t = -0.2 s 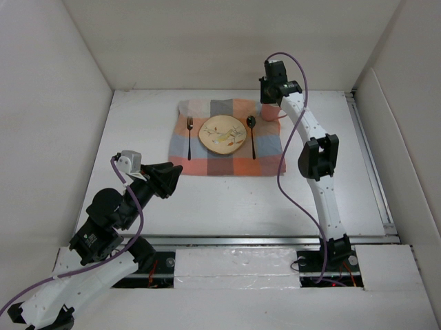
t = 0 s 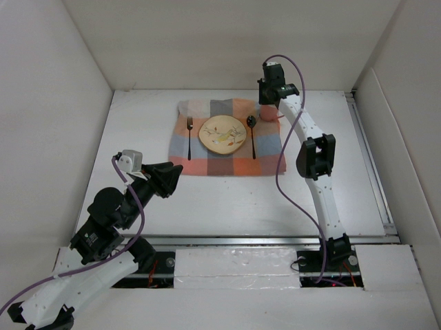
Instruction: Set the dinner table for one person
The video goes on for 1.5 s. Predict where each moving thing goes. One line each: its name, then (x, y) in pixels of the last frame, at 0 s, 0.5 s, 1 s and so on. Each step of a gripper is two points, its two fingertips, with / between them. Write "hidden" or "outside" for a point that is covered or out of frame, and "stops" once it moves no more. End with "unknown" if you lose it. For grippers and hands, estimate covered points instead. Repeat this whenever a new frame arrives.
robot's left gripper: (174, 162)/(182, 165) (173, 161)/(184, 165) (164, 158)/(188, 163) (154, 161)/(179, 160)
robot's right gripper: (263, 100)/(263, 100) (257, 96)/(271, 96) (272, 76)/(299, 76) (303, 152)/(327, 155)

